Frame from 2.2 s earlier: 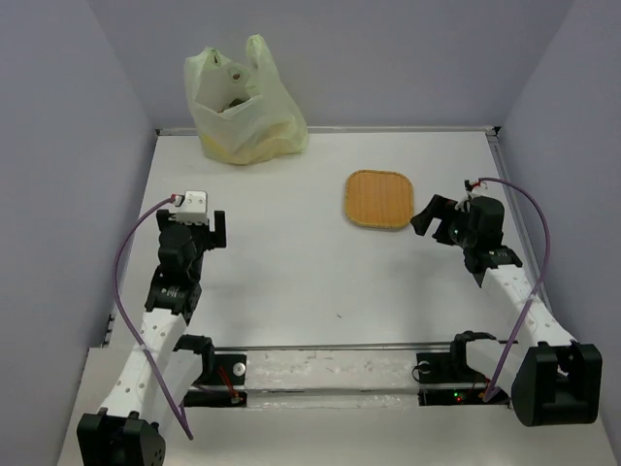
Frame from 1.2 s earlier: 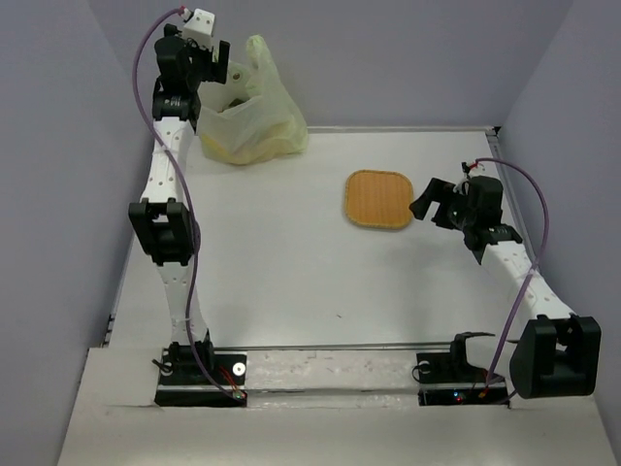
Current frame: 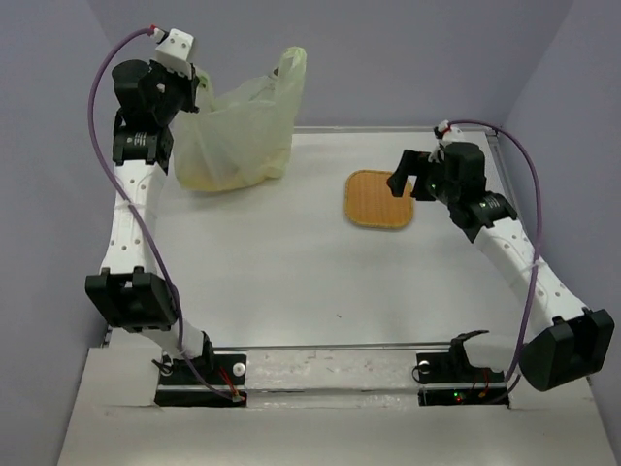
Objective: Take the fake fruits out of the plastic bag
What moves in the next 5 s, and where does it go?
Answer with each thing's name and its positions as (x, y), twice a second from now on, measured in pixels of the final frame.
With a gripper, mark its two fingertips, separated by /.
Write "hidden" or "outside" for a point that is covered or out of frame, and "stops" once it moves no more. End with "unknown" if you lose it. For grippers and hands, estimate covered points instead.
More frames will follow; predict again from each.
pale green plastic bag: (237, 128) (220, 226) (221, 241) (220, 242) (225, 241) (238, 240) (261, 219) (273, 208) (275, 234) (274, 238) (276, 240)
yellow banana bunch: (209, 178) (213, 268) (212, 275) (212, 275) (213, 275) (216, 272) (228, 254) (242, 235) (247, 243) (250, 250) (248, 251)
red lychee cluster with green leaves: hidden hidden (213, 236) (210, 238) (210, 237) (225, 237) (236, 227) hidden (266, 224) hidden (287, 223)
long yellow mango: hidden (248, 218) (238, 231) (229, 243) hidden (260, 229) (276, 236) hidden (291, 236) hidden hidden
round yellow-orange fruit: hidden (233, 213) hidden hidden hidden hidden (259, 230) hidden hidden hidden hidden
left gripper: (194, 80)/(200, 82) (205, 163)/(210, 165) (184, 199)/(190, 200) (184, 216)/(190, 217) (187, 236)/(193, 238) (200, 235)/(205, 239) (216, 172)/(222, 176) (223, 165)/(229, 169) (215, 225)/(220, 228) (215, 232)/(220, 236) (213, 226)/(218, 229)
right gripper: (392, 191)/(414, 197) (284, 182)/(315, 187) (221, 217)/(248, 227) (206, 234)/(230, 241) (229, 218)/(236, 222) (269, 205)/(274, 209) (294, 206)/(299, 210) (310, 210)/(316, 213) (302, 267)/(312, 266) (283, 270)/(298, 263) (253, 266)/(269, 257)

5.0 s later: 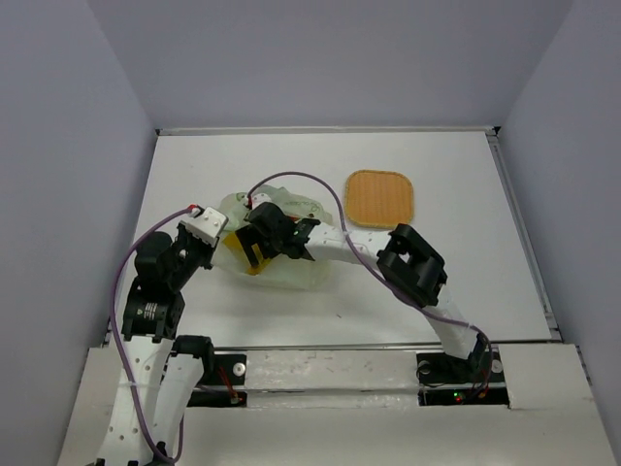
pale green plastic bag: (276, 240) (273, 243) (271, 239) (267, 231) (264, 224) (265, 220) (265, 220) (265, 220) (266, 221) (267, 223) (263, 226)
yellow banana bunch: (248, 251) (248, 251) (253, 232) (258, 217) (254, 202) (306, 153) (394, 154) (389, 190) stops
red lychee cluster with green leaves: (287, 223) hidden hidden (254, 235) (257, 237) stops
left gripper: (213, 226)/(218, 229) (212, 225)/(217, 228) (205, 213)/(211, 215) (197, 199)/(203, 200) (191, 195)/(196, 196) (189, 196)/(195, 197) (190, 198)/(196, 199) (190, 198)/(196, 199) (191, 200)/(197, 201) (192, 206)/(198, 207) (194, 216)/(200, 217)
right gripper: (253, 266)/(269, 257) (250, 261)/(264, 257) (259, 241)/(272, 245) (266, 223)/(282, 237) (262, 206)/(282, 225) (313, 167)/(329, 181) (391, 169)/(405, 172) (383, 198)/(405, 197) (361, 187)/(385, 185) (306, 181)/(326, 181) (253, 240)/(270, 249)

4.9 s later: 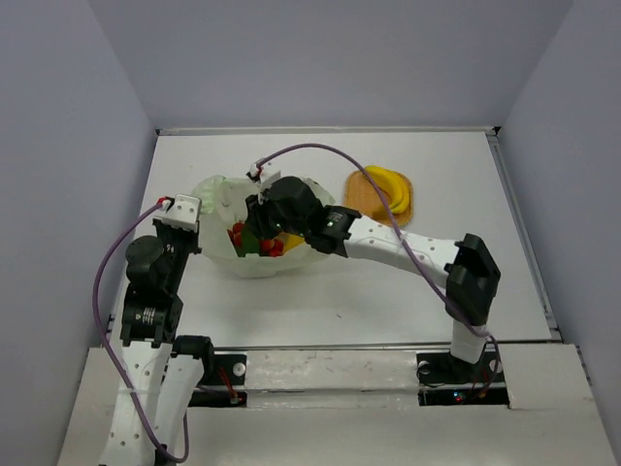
pale green plastic bag: (263, 224) (265, 233) (268, 243) (269, 249) (265, 251) (262, 250) (261, 244) (261, 239) stops
red lychee cluster with green leaves: (254, 242) (256, 244) (257, 248) (259, 251) (255, 256) (254, 255) (246, 222) (257, 200) (347, 128) (362, 161) (363, 175)
long yellow mango: (292, 241) (292, 248) (291, 256) (289, 259) hidden hidden (285, 251) (282, 244) stops
left gripper: (192, 214)/(198, 215) (202, 229)/(207, 231) (212, 245)/(217, 248) (215, 249)/(220, 253) (213, 245)/(218, 249) (210, 242)/(215, 245) (204, 219)/(210, 221) (197, 204)/(203, 205) stops
right gripper: (249, 231)/(268, 238) (253, 241)/(270, 252) (252, 242)/(271, 257) (247, 248)/(266, 260) (240, 260)/(259, 263) (241, 262)/(258, 265) (245, 218)/(260, 235) (263, 193)/(279, 213) (354, 138)/(366, 154) (362, 163)/(378, 169) (357, 168)/(377, 172)

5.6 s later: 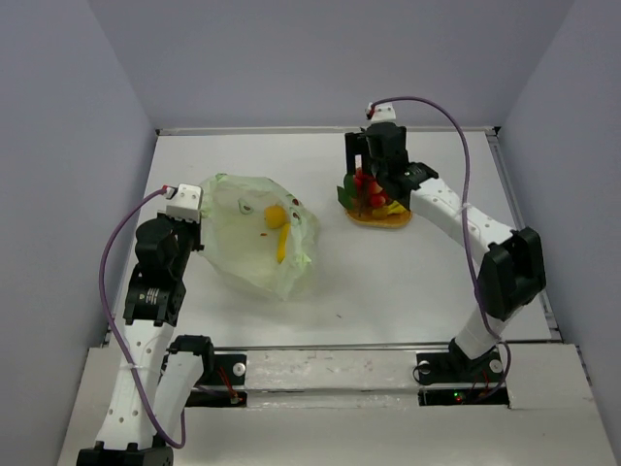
pale green plastic bag: (259, 234) (259, 234) (260, 233) (262, 230) (266, 227) (270, 224) (273, 234) (270, 247) (269, 254) stops
long yellow mango: (282, 244) (282, 243) (282, 242) (284, 234) (285, 227) (286, 220) (291, 212) (277, 208) (268, 168) (359, 185) (397, 192)
round yellow-orange fruit: (276, 217) hidden hidden hidden hidden hidden hidden (289, 241) (283, 239) stops
right gripper: (350, 174)/(375, 175) (304, 194)/(323, 192) (260, 223)/(278, 218) (249, 228)/(265, 223) (257, 224)/(273, 219) (266, 221)/(280, 216) (270, 203)/(288, 204) (255, 196)/(278, 201) (240, 133)/(269, 152) (348, 155)/(367, 170) (392, 164)/(405, 176)

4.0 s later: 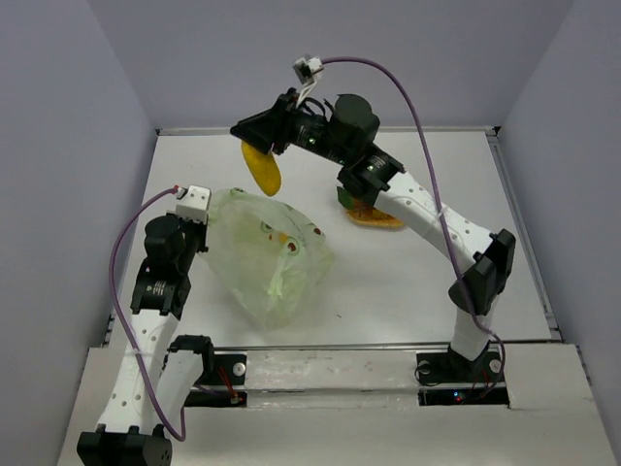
long yellow mango: (261, 167) (352, 184) (396, 192) (401, 205) (414, 273) (418, 285) (415, 256) (410, 209) (401, 175) (396, 178) (396, 185)
right gripper: (232, 131)/(262, 150) (340, 154)/(359, 169) (392, 164)/(405, 176) (393, 164)/(406, 173) (389, 164)/(406, 172) (390, 219)/(418, 225) (393, 233)/(421, 239) (397, 198)/(417, 204) (390, 170)/(409, 174) (384, 172)/(405, 172) (384, 174)/(405, 174)

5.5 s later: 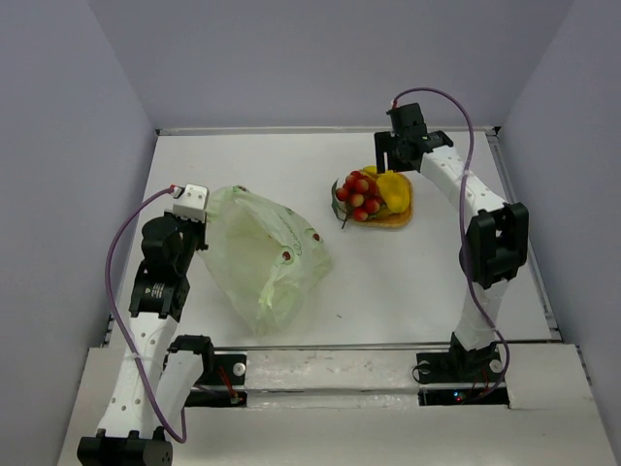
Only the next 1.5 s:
left gripper: (199, 207)/(205, 208) (199, 207)/(205, 208) (199, 207)/(205, 208) (174, 203)/(209, 208)
right gripper: (380, 172)/(403, 171) (372, 150)/(395, 149) (308, 190)/(329, 184) (356, 181)/(375, 181)

